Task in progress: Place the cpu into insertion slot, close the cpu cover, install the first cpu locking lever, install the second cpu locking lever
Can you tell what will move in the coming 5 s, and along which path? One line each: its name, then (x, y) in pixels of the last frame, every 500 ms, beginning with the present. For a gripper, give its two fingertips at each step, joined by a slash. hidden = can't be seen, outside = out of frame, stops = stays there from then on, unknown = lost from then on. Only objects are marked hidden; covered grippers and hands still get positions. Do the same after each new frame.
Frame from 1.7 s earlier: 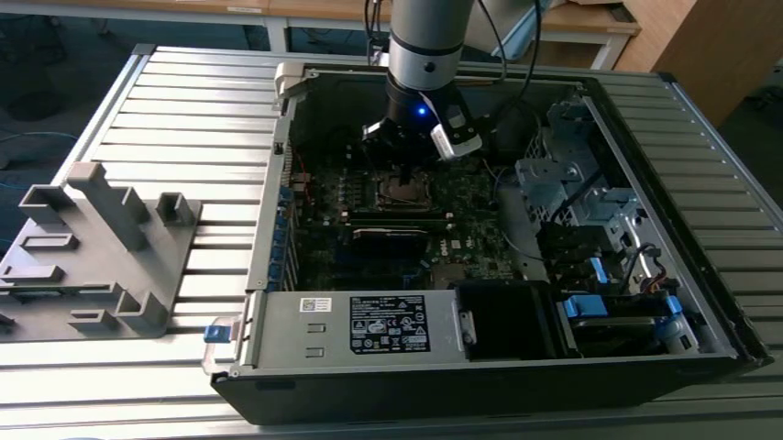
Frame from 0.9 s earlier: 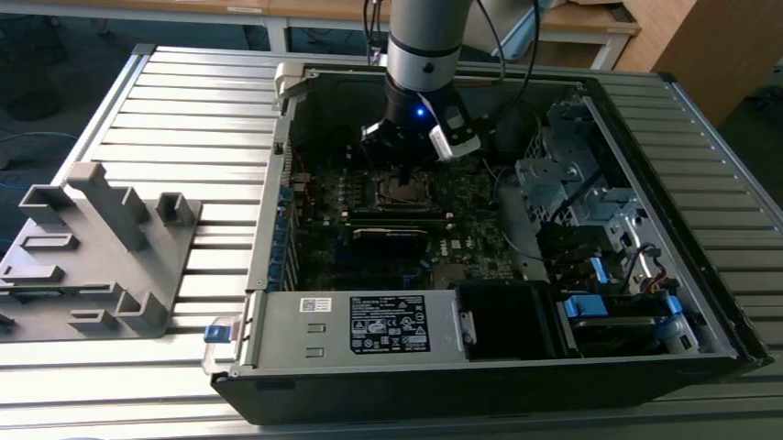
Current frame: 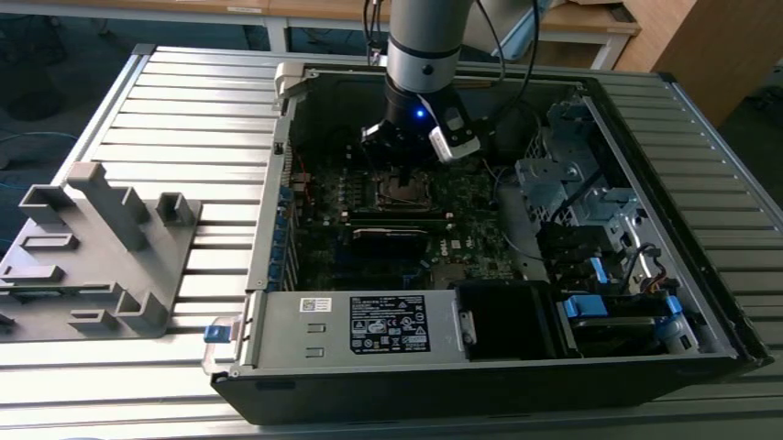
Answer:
gripper: (406, 180)/(405, 180) (406, 181)/(405, 181) (406, 181)/(405, 181) (405, 181)/(405, 181) (401, 181)/(401, 181) (396, 181)/(396, 181) (393, 182)/(393, 182) stops

